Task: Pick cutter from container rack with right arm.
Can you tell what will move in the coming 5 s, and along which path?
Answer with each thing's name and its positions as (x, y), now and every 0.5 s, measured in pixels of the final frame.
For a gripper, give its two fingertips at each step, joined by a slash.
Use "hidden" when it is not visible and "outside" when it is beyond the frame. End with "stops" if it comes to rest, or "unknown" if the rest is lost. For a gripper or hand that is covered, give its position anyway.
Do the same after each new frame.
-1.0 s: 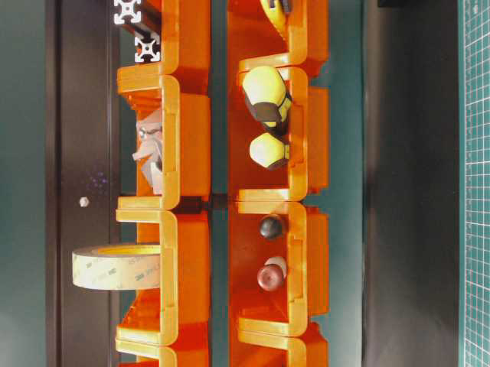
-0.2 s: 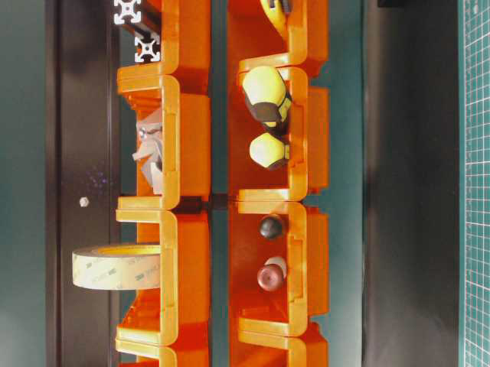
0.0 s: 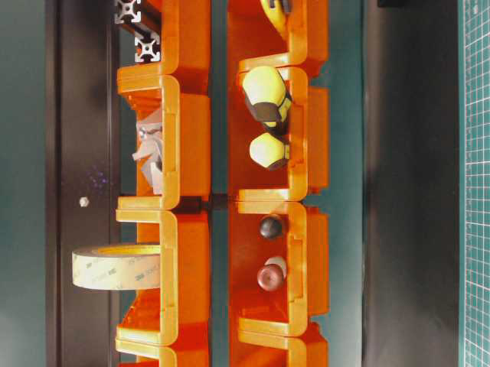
yellow utility cutter: (278, 12) (278, 12) (278, 12) (278, 12) (278, 12) (268, 13) (226, 4) (181, 66) (211, 160) (370, 235) (411, 261)
black robot gripper: outside outside outside outside outside outside outside outside (111, 161)/(148, 173) (297, 233)/(328, 232) (346, 261)/(376, 254)

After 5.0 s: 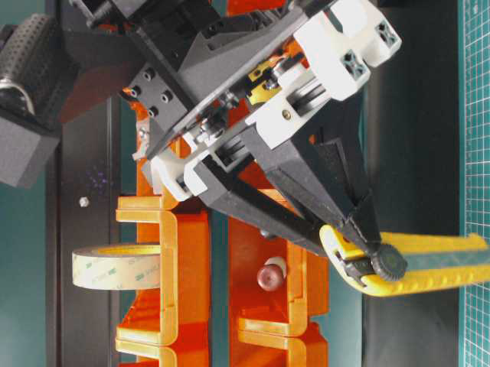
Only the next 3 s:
yellow utility cutter: (410, 261) (432, 243) (444, 217) hidden hidden hidden hidden
black robot gripper: (345, 261)/(374, 255) (386, 244)/(417, 233) (420, 212)/(456, 187) (435, 171)/(481, 122) (377, 125)/(444, 89) outside outside

